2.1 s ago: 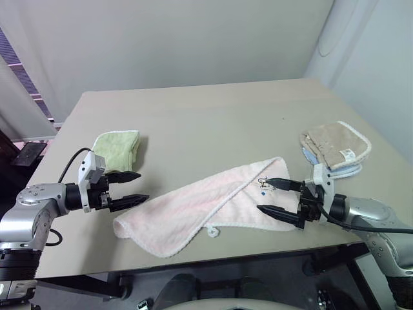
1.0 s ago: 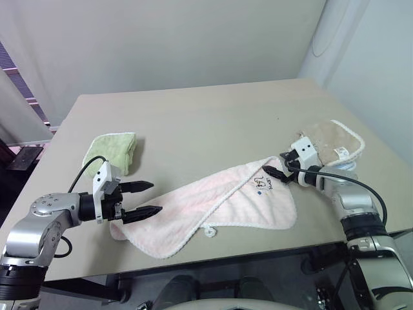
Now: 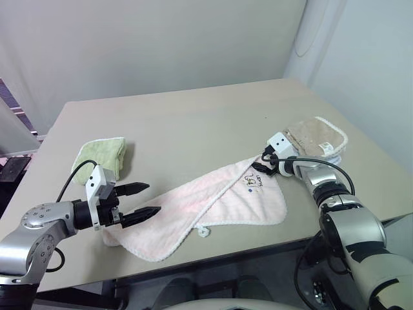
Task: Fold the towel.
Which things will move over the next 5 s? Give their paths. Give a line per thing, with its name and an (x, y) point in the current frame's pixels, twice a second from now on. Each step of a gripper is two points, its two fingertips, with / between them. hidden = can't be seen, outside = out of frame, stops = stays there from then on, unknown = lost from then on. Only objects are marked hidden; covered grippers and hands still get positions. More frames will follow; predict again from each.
pink towel: (198, 206) (197, 205) (197, 191) (198, 174) (201, 172) (201, 172) (204, 171) (203, 172) (202, 174) stops
left gripper: (150, 185)/(161, 208) (147, 187)/(158, 209) (156, 190)/(166, 214) (174, 198)/(181, 226) (183, 208)/(189, 238) (183, 215)/(189, 242) (188, 208)/(193, 229) (188, 214)/(189, 218) (182, 212)/(184, 220) (166, 190)/(168, 204) (186, 209)/(189, 234)
right gripper: (263, 155)/(251, 165) (262, 150)/(258, 153) (258, 115)/(256, 118) (256, 85)/(254, 87) (255, 85)/(253, 87) (256, 86)/(254, 88) (257, 88)/(255, 91) (259, 89)/(257, 92) (261, 91)/(259, 94) (266, 94)/(264, 96) (264, 96)/(262, 99)

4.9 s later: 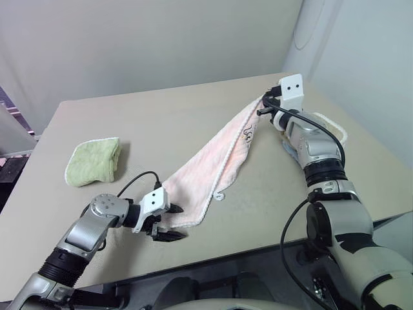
pink towel: (201, 177) (203, 175) (205, 171) (205, 153) (205, 124) (202, 135) (206, 170) (210, 198) (207, 206) (201, 202) (196, 199)
left gripper: (183, 211)/(186, 236) (188, 202)/(192, 222) (179, 191)/(182, 199) (155, 134)/(156, 136) (142, 95)/(144, 98) (130, 121)/(132, 122) (126, 165)/(128, 167) (123, 205)/(125, 208) (117, 209)/(118, 211) (119, 189)/(121, 191) (115, 185)/(119, 188)
right gripper: (265, 96)/(263, 98) (266, 98)/(264, 101) (269, 100)/(268, 102) (281, 93)/(279, 96) (287, 83)/(285, 86) (288, 99)/(286, 102) (298, 149)/(295, 153) (312, 203)/(309, 207) (315, 211)/(312, 215) (298, 190)/(295, 193) (279, 176)/(276, 180)

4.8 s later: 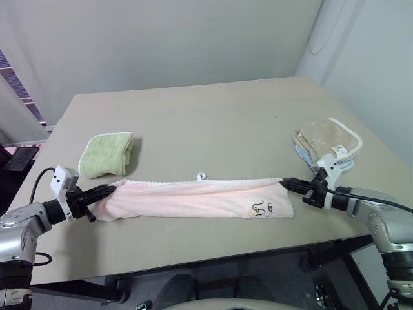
left gripper: (115, 186)/(117, 187) (115, 184)/(123, 188) (109, 177)/(124, 187) (120, 180)/(131, 188) (123, 180)/(127, 183) (120, 174)/(127, 181) (117, 166)/(128, 179) (129, 166)/(141, 182) (138, 168)/(150, 185) (144, 167)/(156, 184) (143, 168)/(156, 184)
right gripper: (282, 179)/(279, 182) (276, 171)/(270, 176) (282, 162)/(269, 169) (283, 161)/(268, 168) (284, 160)/(268, 167) (287, 172)/(277, 172) (290, 187)/(288, 179) (287, 204)/(288, 192) (285, 209)/(282, 197) (278, 203)/(273, 189) (276, 196)/(273, 189)

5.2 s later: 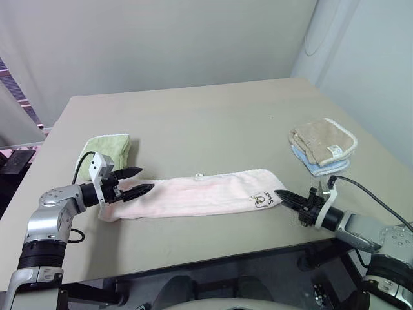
pink towel: (194, 195) (202, 200) (248, 201) (222, 201) (211, 202) stops
left gripper: (143, 169)/(155, 185) (143, 165)/(155, 181) (145, 163)/(157, 179) (149, 165)/(160, 180) (149, 164)/(161, 180) (157, 166)/(168, 181) (200, 179)/(206, 186) (240, 198)/(241, 200) (237, 196)/(238, 198) (166, 162)/(174, 180) (148, 197)/(154, 200)
right gripper: (277, 194)/(274, 191) (290, 207)/(288, 205) (338, 205)/(336, 202) (280, 196)/(278, 196) (235, 205)/(232, 208) (233, 203)/(226, 212) (242, 193)/(238, 199) (247, 191)/(245, 192) (244, 200)/(242, 201) (239, 181)/(237, 182) (235, 176)/(233, 178)

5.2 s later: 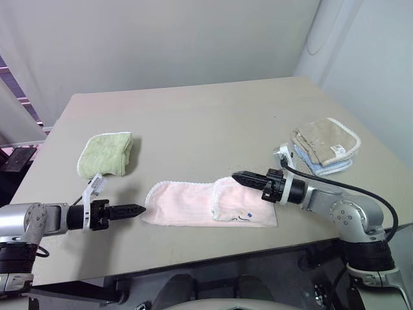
pink towel: (211, 203) (214, 203) (218, 202) (217, 202) (222, 203) (235, 203) (244, 202) stops
left gripper: (141, 211)/(146, 209) (145, 220)/(155, 213) (156, 219)/(166, 207) (159, 213)/(166, 204) (169, 202)/(171, 200) (208, 199)/(211, 197) (255, 208)/(258, 211) (257, 189)/(260, 200) (242, 171)/(244, 181) (238, 195)/(239, 197) (224, 194)/(229, 200)
right gripper: (234, 174)/(232, 176) (232, 174)/(230, 175) (234, 171)/(232, 172) (237, 168)/(235, 170) (245, 171)/(243, 172) (264, 175)/(262, 176) (287, 176)/(285, 177) (288, 172)/(286, 173) (268, 171)/(266, 172) (250, 192)/(248, 193) (251, 191)/(245, 197)

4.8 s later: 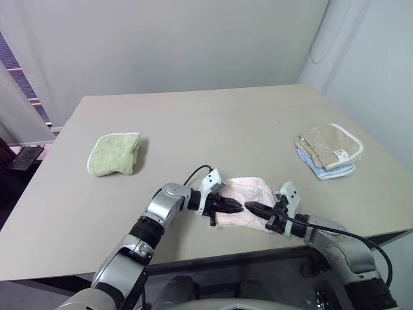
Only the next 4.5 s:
pink towel: (244, 203) (243, 203) (245, 203) (254, 207) (260, 207) (255, 193) (161, 103) (111, 130) (108, 136) (106, 142)
left gripper: (242, 206)/(243, 209) (198, 176)/(208, 187) (206, 203)/(216, 199) (232, 212)/(245, 202) (247, 207)/(251, 205) (242, 190)/(245, 188) (161, 103)/(163, 100) (111, 130)/(112, 126) (107, 149)/(111, 138) (104, 167)/(111, 150)
right gripper: (246, 203)/(244, 205) (259, 174)/(247, 187) (271, 174)/(257, 181) (280, 173)/(265, 178) (288, 171)/(272, 174) (294, 170)/(277, 172) (284, 164)/(268, 167) (273, 163)/(257, 167) (270, 163)/(255, 169) (267, 163)/(253, 170)

